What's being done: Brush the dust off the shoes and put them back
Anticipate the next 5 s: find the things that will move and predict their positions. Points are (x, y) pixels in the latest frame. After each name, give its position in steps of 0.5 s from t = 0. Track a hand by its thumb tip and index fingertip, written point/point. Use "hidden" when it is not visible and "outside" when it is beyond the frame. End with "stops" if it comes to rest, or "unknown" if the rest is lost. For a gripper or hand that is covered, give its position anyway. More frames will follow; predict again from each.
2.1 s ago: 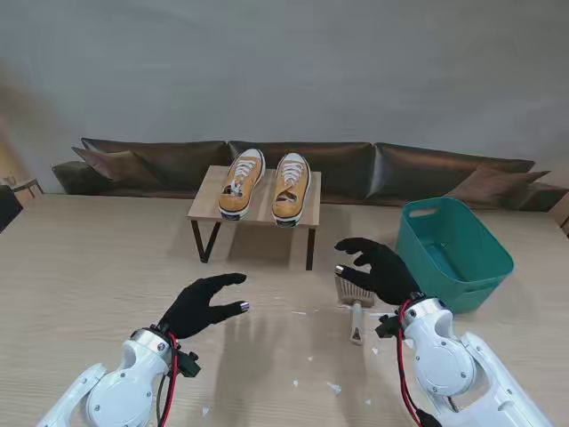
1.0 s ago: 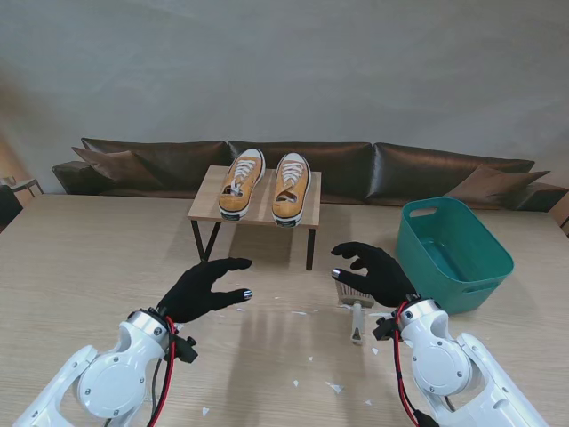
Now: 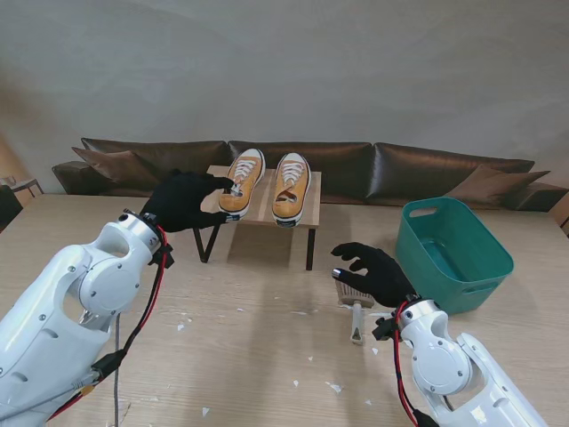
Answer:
orange canvas sneaker: (242, 184) (242, 184) (242, 185) (242, 186) (242, 187) (236, 189) (227, 194) (221, 226) (220, 263) (227, 294) (229, 307)
left: (232, 218)/(234, 183) (224, 218)/(235, 186) (226, 222)/(239, 193) (227, 222)/(236, 194) (229, 222)/(234, 194) (226, 217)/(229, 186) (214, 226)/(218, 190) (205, 262)/(208, 223) (207, 302)/(206, 263) (218, 327)/(216, 293) (217, 349)/(218, 317)
right: (333, 273)/(332, 253) (331, 274)/(329, 254) (331, 274)/(329, 255) (331, 275)/(328, 256) (330, 276)/(327, 258) (328, 278)/(325, 261) stops

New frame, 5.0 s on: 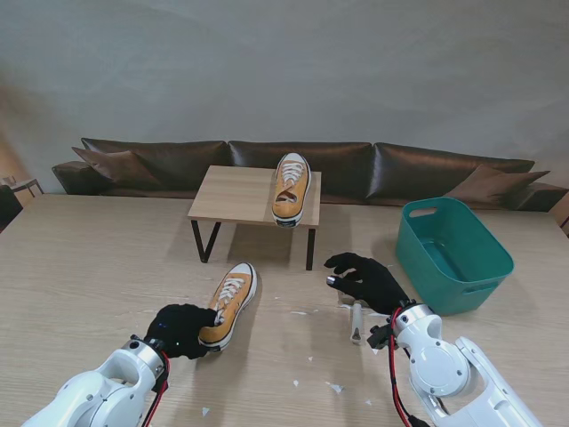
orange canvas sneaker: (291, 189) (291, 189) (291, 189) (291, 189) (291, 189) (291, 189) (291, 189) (291, 190) (285, 191) (276, 191) (274, 212)
left: (217, 349)/(218, 317) (210, 363)/(219, 334) (213, 328)/(228, 297) (231, 285)/(249, 249) (260, 247)/(278, 207) (274, 233)/(292, 197) (280, 231)/(292, 200) (284, 228)/(291, 200) (280, 226)/(286, 197) (269, 224)/(275, 193) (266, 244)/(272, 210)

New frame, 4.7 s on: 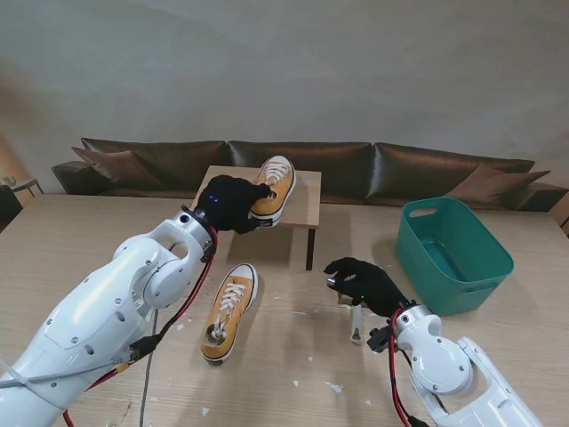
orange canvas sneaker: (272, 191) (276, 228) (280, 264) (282, 287) (284, 293) (283, 302) (281, 312) stops
left: (265, 223)/(271, 191) (266, 260)/(273, 225) (268, 298)/(275, 259) (270, 321)/(277, 282) (275, 327)/(281, 291) (274, 339)/(281, 307) (267, 356)/(275, 327) (259, 333)/(266, 314) (243, 319)/(247, 301) (226, 308)/(225, 288) (212, 300)/(209, 278)
right: (327, 282)/(324, 271) (327, 283)/(324, 272) (327, 283)/(324, 273) (327, 284)/(324, 273) (328, 284)/(324, 274) (328, 284)/(325, 274) (327, 286)/(324, 276) (326, 286)/(323, 277) (331, 292)/(334, 281) (338, 301)/(348, 287) (343, 310)/(359, 294)

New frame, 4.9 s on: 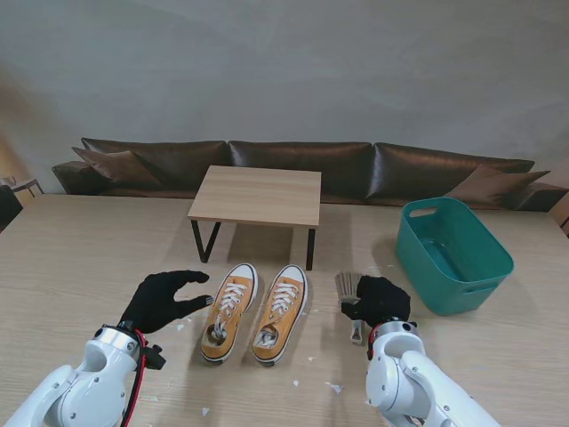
small beige hand brush: (356, 302) (356, 302) (353, 300) (351, 298) (352, 297) (353, 298) (352, 297) (349, 302) (348, 302) (337, 292) (313, 280)
left: (212, 300)/(209, 278) (212, 301)/(209, 281) (214, 302)/(212, 283) (216, 302)/(213, 285) (216, 302)/(213, 286) (215, 302)/(211, 287) stops
right: (342, 307)/(358, 292) (347, 320)/(362, 302) (349, 319)/(360, 301) (349, 317)/(358, 298) (351, 317)/(359, 299) (352, 316)/(360, 297) (350, 313)/(358, 296) (346, 316)/(356, 303) (345, 315)/(357, 304) (335, 305)/(348, 294) (313, 294)/(324, 282)

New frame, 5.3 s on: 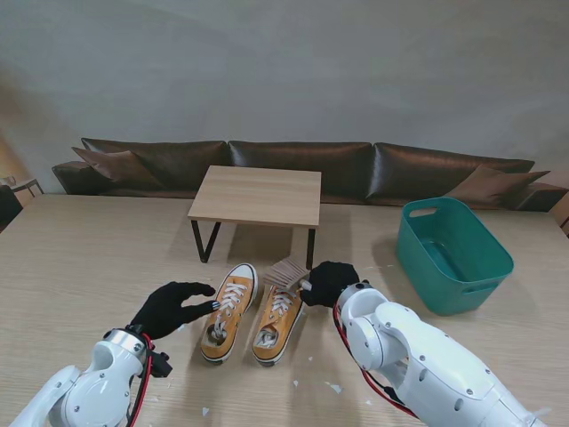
small beige hand brush: (300, 282) (306, 294) (325, 295) (322, 289) (298, 282) (304, 292) (325, 296) (279, 280) (256, 272) (248, 281) (269, 283)
right: (301, 294)/(310, 281) (310, 308)/(316, 289) (329, 307)/(335, 289) (327, 300)/(333, 282) (303, 293)/(310, 276) (310, 302)/(316, 285) (331, 307)/(337, 288) (285, 292)/(292, 274) (260, 283)/(266, 266) (254, 291)/(258, 273) (276, 293)/(277, 274)

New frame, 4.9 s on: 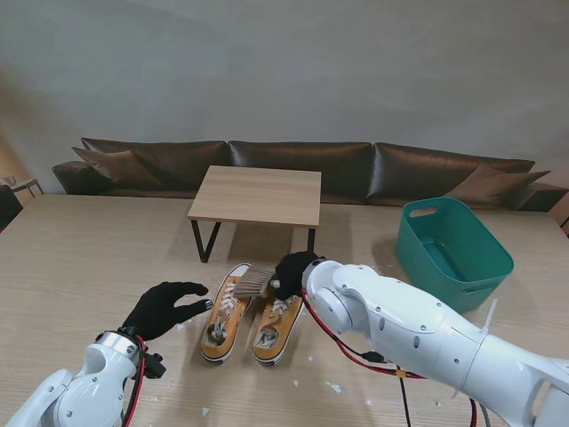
small beige hand brush: (269, 284) (273, 273) (255, 281) (275, 285) (291, 279) (314, 282) (338, 286) (354, 288) (356, 287) (356, 289) (357, 294)
right: (276, 294)/(276, 275) (280, 283)/(283, 265) (262, 291)/(265, 272) (281, 294)/(284, 276) (296, 290)/(303, 272) (318, 293)/(328, 278) (339, 298)/(351, 283) (355, 300)/(365, 285) (356, 297)/(365, 284) stops

